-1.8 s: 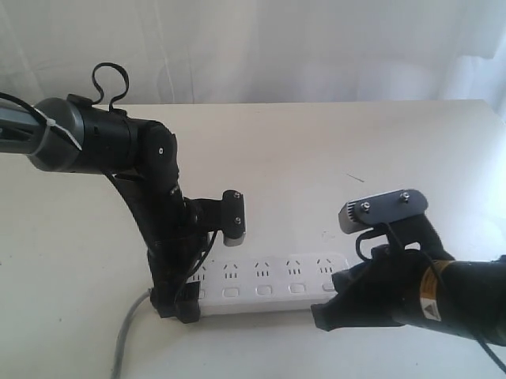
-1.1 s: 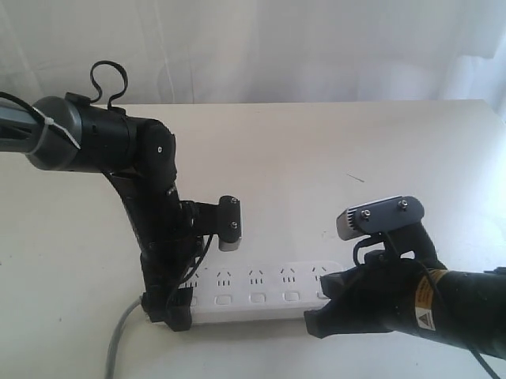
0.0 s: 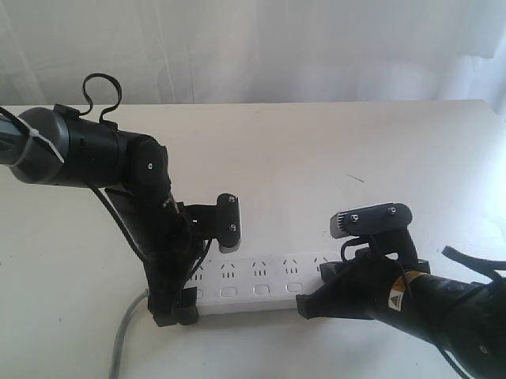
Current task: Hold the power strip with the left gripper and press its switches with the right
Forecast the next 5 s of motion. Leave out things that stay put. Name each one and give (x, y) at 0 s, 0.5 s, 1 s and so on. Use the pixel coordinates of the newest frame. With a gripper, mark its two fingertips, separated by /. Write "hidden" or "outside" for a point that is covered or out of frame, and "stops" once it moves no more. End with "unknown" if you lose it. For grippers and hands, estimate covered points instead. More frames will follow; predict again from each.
robot's left gripper: (216, 212)/(223, 263) (216, 212)/(223, 263) (216, 212)/(223, 263) (216, 211)/(223, 262) (216, 211)/(223, 262) (215, 211)/(223, 262) (210, 199)/(215, 255) (204, 139)/(213, 197) (191, 102)/(192, 106) (103, 108)/(105, 112) (49, 148)/(52, 152)
robot's right gripper: (322, 276)/(322, 276) (325, 284)/(325, 284) (327, 289)/(327, 289) (321, 261)/(321, 261) (377, 129)/(377, 129) (462, 101)/(462, 101) (453, 118)/(454, 118) (446, 134)/(446, 134) (434, 170)/(434, 170) (435, 170)/(435, 170) outside

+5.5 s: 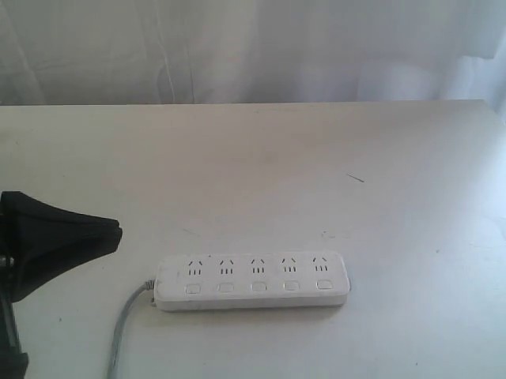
robot's left gripper: (56, 148)/(59, 152) (54, 142)/(56, 146) (54, 143)/(57, 147) (54, 143)/(57, 147) (53, 139)/(56, 143) (44, 141)/(47, 143) outside outside outside outside outside

